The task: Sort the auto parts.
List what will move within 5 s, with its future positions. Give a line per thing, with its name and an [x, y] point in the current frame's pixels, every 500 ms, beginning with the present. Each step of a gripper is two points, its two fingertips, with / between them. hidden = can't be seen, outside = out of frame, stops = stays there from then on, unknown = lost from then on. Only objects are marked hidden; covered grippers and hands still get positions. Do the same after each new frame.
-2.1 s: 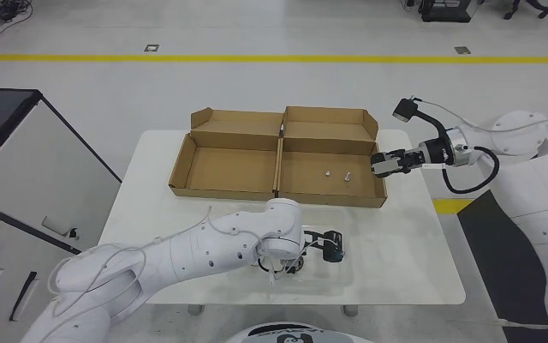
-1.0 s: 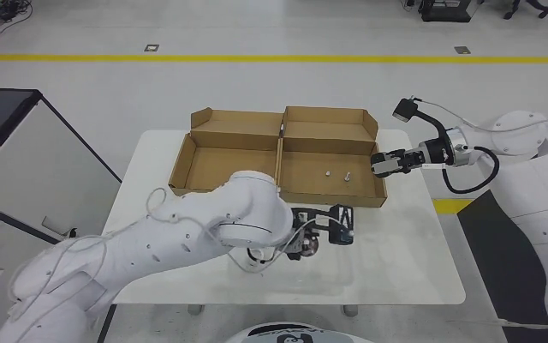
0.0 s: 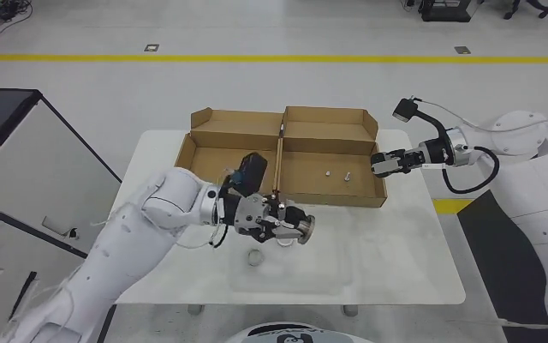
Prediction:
metal flange: [306, 229] [303, 221] [287, 202] [253, 182] [225, 174] [200, 169] [187, 167] [204, 172] [178, 167] [196, 175] [175, 170]
robot's left gripper: [306, 221]/[304, 232] [302, 209]/[300, 220] [290, 195]/[286, 204] [252, 168]/[243, 176] [235, 170]/[222, 179] [207, 164]/[190, 171] [195, 158]/[177, 166] [219, 167]/[205, 174] [185, 159]/[167, 166] [204, 167]/[187, 175] [184, 163]/[167, 170]

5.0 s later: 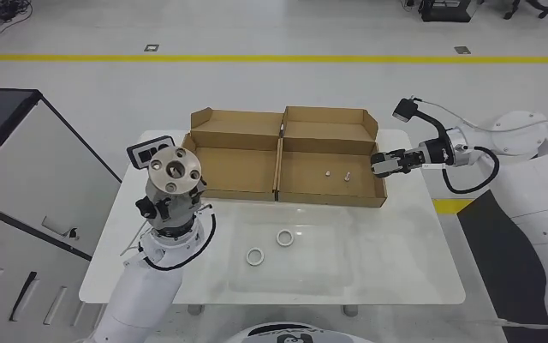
metal flange: [175, 170] [171, 170] [220, 161] [270, 152] [304, 126] [297, 121] [283, 128] [277, 132] [260, 144] [250, 156] [249, 166]
robot's left gripper: [184, 163]/[167, 170] [182, 163]/[163, 170] [182, 162]/[163, 169] [273, 151]/[267, 154] [306, 123]/[305, 125] [295, 113]/[299, 116] [277, 125]/[282, 130] [277, 129]/[282, 133] [256, 141]/[262, 144] [242, 152]/[248, 155] [247, 163]/[252, 166]

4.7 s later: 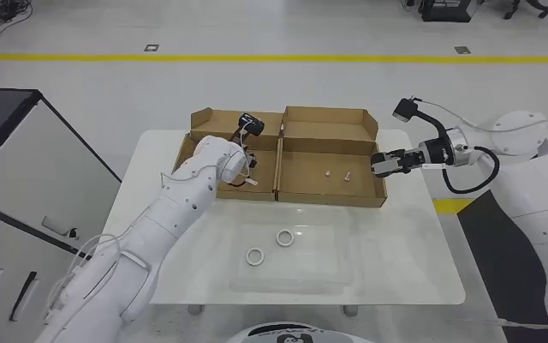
robot's left gripper: [245, 155]/[251, 159] [246, 163]/[251, 167] [234, 151]/[263, 170] [224, 143]/[260, 169] [233, 159]/[269, 189] [246, 166]/[277, 202] [246, 168]/[278, 203] [257, 190]/[289, 230] [265, 213]/[297, 256] [268, 221]/[290, 257] [275, 227]/[289, 251]

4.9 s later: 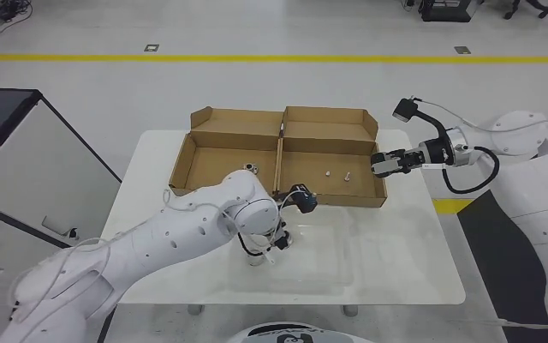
white plastic ring: [285, 238] [285, 238] [285, 238] [284, 240] [284, 248] [283, 250] [283, 250] [285, 249] [286, 248] [288, 229] [296, 218]
robot's left gripper: [275, 228]/[288, 251] [277, 226]/[288, 247] [276, 223]/[288, 243] [275, 224]/[286, 245] [276, 229]/[285, 255] [279, 235]/[285, 256] [280, 236]/[285, 254] [280, 238]/[284, 253] [283, 242]/[283, 243] [286, 223]/[287, 224] [294, 213]/[295, 214]

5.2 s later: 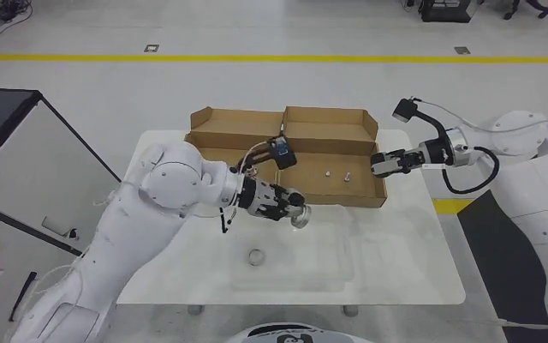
white plastic ring: [301, 216] [292, 197] [291, 193] [261, 181] [210, 171] [185, 177] [160, 183] [144, 190] [167, 196] [168, 196] [163, 193]
robot's left gripper: [302, 211]/[302, 211] [302, 195]/[301, 195] [305, 189]/[304, 190] [279, 176]/[278, 176] [232, 166]/[231, 166] [196, 172]/[194, 172] [237, 184]/[236, 185] [156, 186]/[155, 186] [217, 197]/[215, 197] [185, 190]/[183, 190] [185, 190]/[183, 190]

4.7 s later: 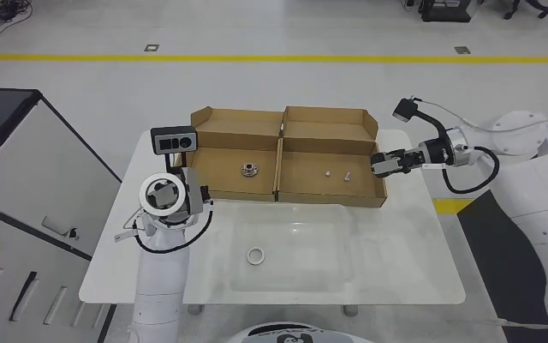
white plastic ring: [162, 194] [164, 193] [188, 179] [246, 145] [278, 124] [269, 122] [263, 121] [256, 133] [242, 147] [232, 157] hidden
robot's left gripper: [185, 190]/[183, 190] [185, 190]/[183, 190] [233, 175]/[232, 176] [293, 159]/[293, 159] [283, 110]/[283, 110] [267, 120]/[268, 120] [262, 120]/[262, 120] [252, 135]/[253, 135] [235, 147]/[236, 147] [226, 157]/[227, 157] [225, 167]/[225, 167]

